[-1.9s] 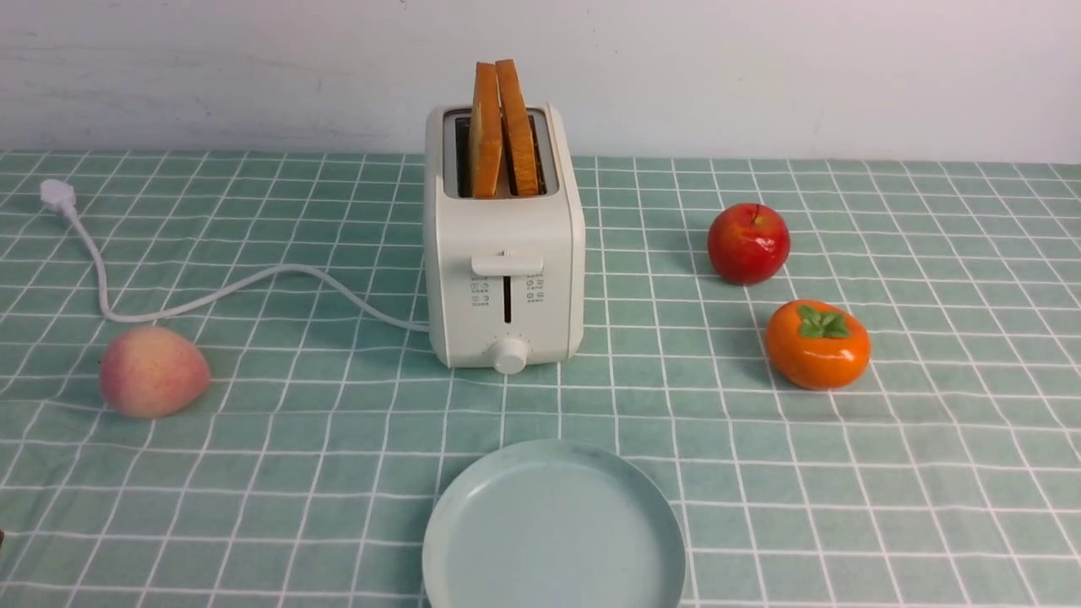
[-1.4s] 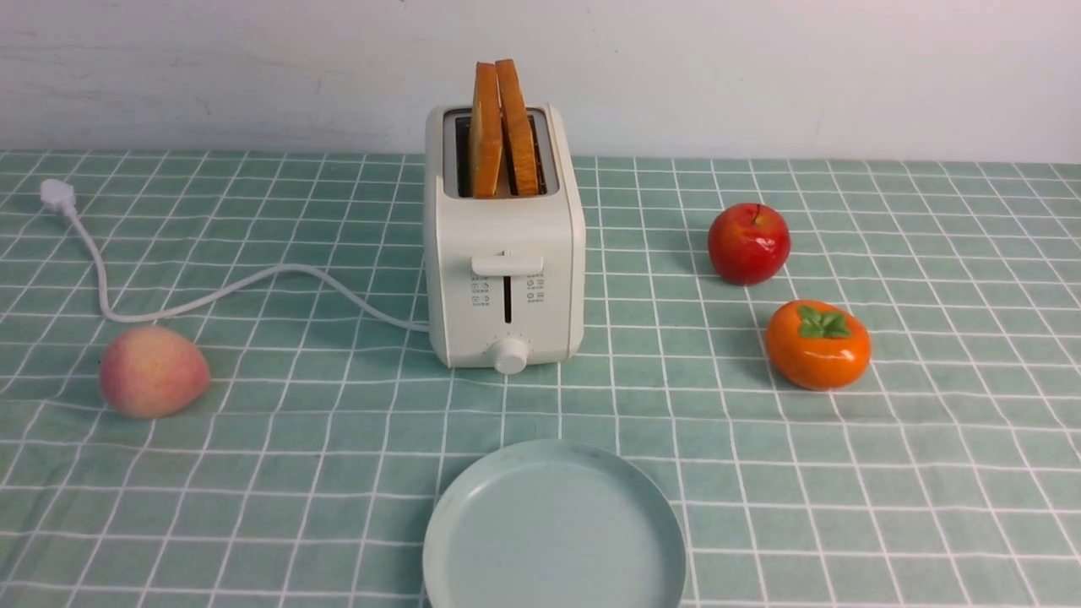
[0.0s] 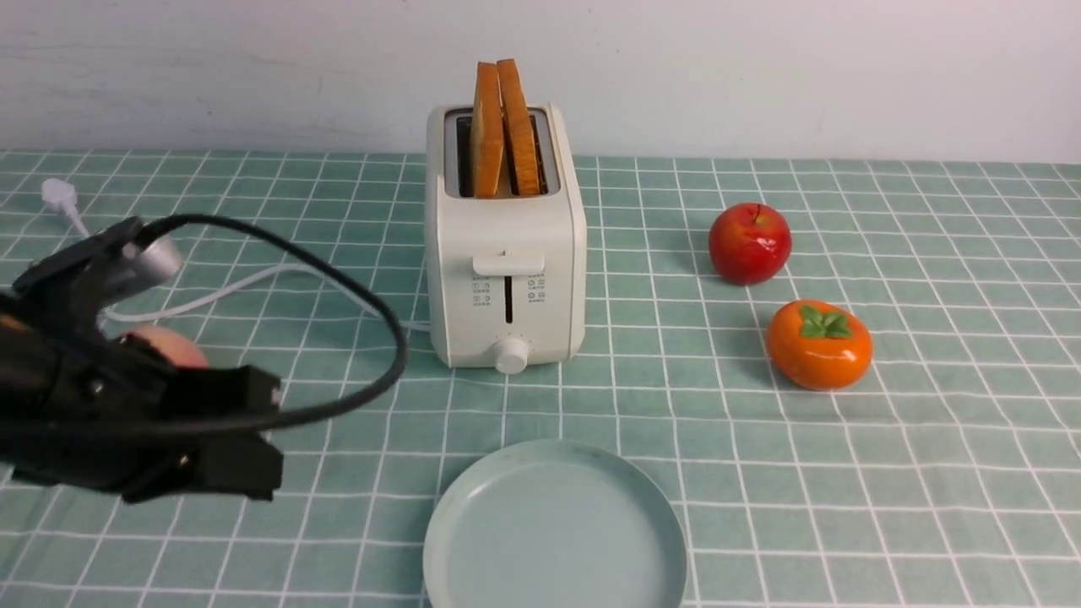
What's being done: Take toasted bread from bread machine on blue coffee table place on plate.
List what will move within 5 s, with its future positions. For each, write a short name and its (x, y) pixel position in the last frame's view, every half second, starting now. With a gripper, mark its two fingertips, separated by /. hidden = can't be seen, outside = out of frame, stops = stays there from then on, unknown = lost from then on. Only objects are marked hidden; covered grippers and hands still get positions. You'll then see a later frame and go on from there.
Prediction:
toasted bread slice: (486, 137) (486, 137) (486, 137) (471, 133) (441, 64) (525, 439) (577, 517) (570, 531) (564, 536) stops
robot's left gripper: (271, 473)/(271, 473) (420, 236)/(420, 236) (456, 176)/(508, 169) (462, 142)/(482, 141) (408, 24)/(421, 25) (461, 378)/(473, 376) (517, 500)/(529, 496) (398, 456)/(439, 459) (236, 433)/(236, 433) (120, 596)/(120, 596) outside
robot's right gripper: outside (1070, 526)/(1079, 526) (1043, 505)/(1054, 505) (1040, 507)/(1055, 507) (1038, 507)/(1056, 507) (1037, 508)/(1057, 508) (1036, 508)/(1057, 508) (1033, 504)/(1058, 503) (880, 246)/(904, 246) (562, 84)/(603, 81) (487, 131)/(551, 127)

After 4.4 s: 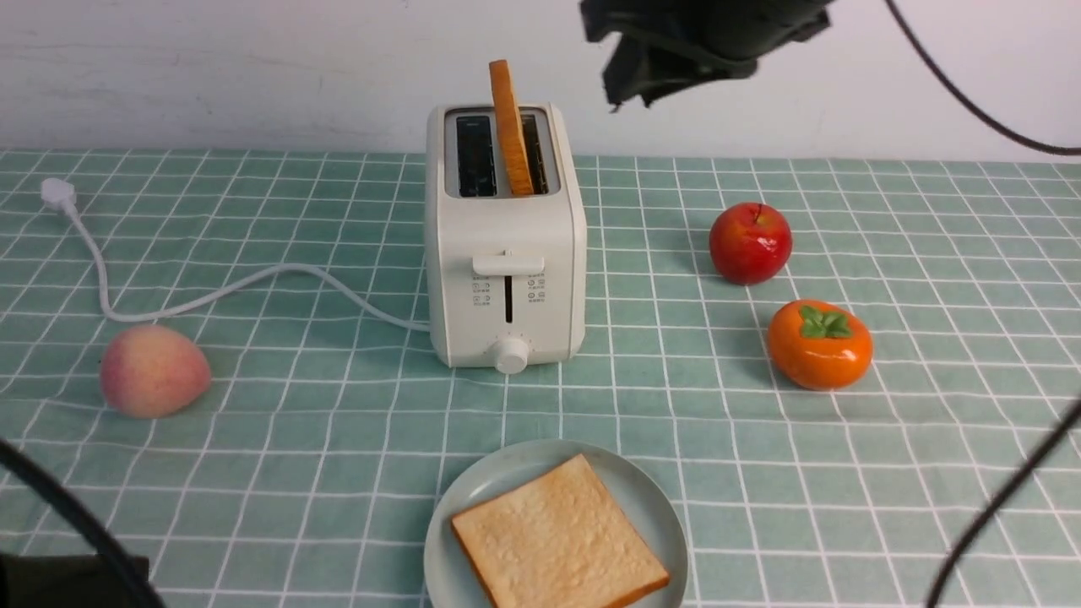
toasted bread slice: (510, 135) (518, 135) (524, 132) (654, 53) (713, 319) (582, 453) (543, 511) (564, 519) (573, 522) stops
robot's left gripper: (134, 574)/(134, 574) outside outside outside outside outside outside outside (100, 563)/(100, 564) (111, 476)/(112, 476) (69, 484)/(69, 484)
robot's right gripper: (608, 82)/(639, 80) (492, 131)/(555, 126) (527, 135)/(539, 133) outside (750, 228)/(767, 223) (536, 440)/(548, 441) (604, 470)/(637, 466) (696, 296)/(750, 291) outside outside outside

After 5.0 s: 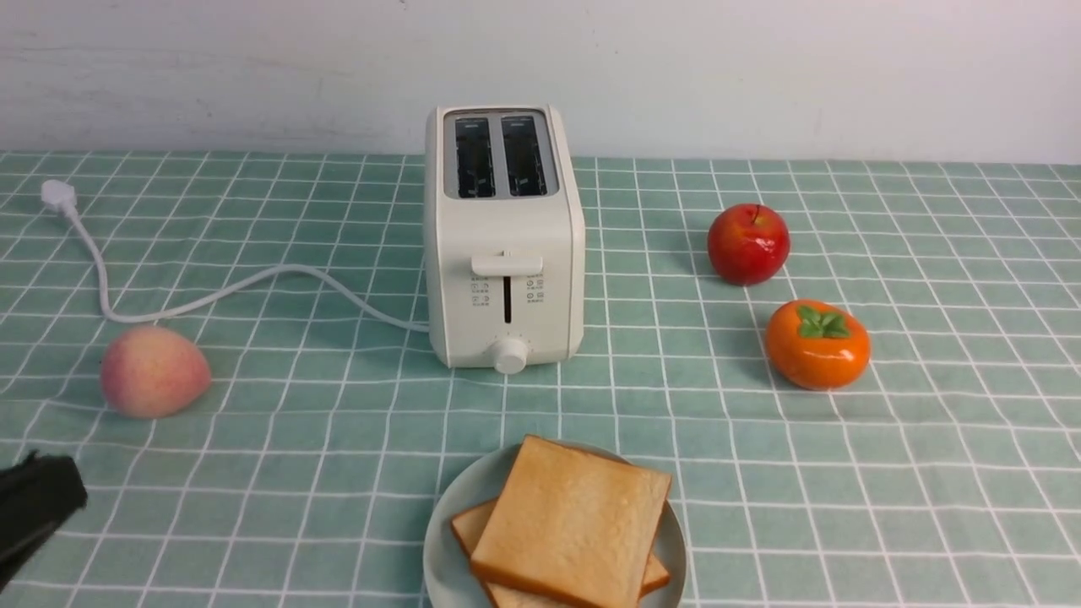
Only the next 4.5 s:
robot's left gripper: (69, 484)/(69, 484) (44, 442)/(44, 442) (44, 526)/(44, 526) outside outside stops

